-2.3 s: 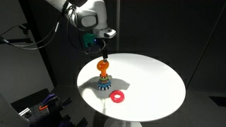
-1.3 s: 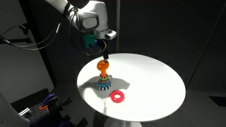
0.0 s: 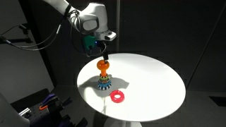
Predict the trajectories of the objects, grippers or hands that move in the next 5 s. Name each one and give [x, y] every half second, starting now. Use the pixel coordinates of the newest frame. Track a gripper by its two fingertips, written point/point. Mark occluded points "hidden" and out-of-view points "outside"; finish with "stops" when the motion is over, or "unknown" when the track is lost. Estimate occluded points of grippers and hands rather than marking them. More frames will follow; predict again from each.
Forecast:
gripper: [106, 63]/[103, 57] [105, 63]/[103, 56] [105, 62]/[103, 55] [103, 61]/[101, 55] [101, 61]/[99, 55] [100, 62]/[98, 56] [99, 62]/[96, 56] [99, 62]/[96, 56] [99, 63]/[96, 56] [98, 64]/[95, 57] [98, 65]/[95, 58]

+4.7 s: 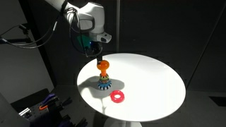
gripper: [98, 64]/[95, 57] [98, 65]/[95, 58] [99, 66]/[95, 59] [99, 64]/[95, 57] [102, 62]/[98, 55] [105, 61]/[101, 54] [107, 62]/[103, 55] [108, 63]/[104, 56] [108, 64]/[104, 57] [108, 63]/[104, 56] [107, 61]/[103, 54]

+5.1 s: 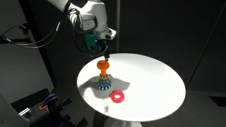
gripper: [107, 61]/[103, 54] [105, 61]/[101, 55] [103, 62]/[100, 55] stops

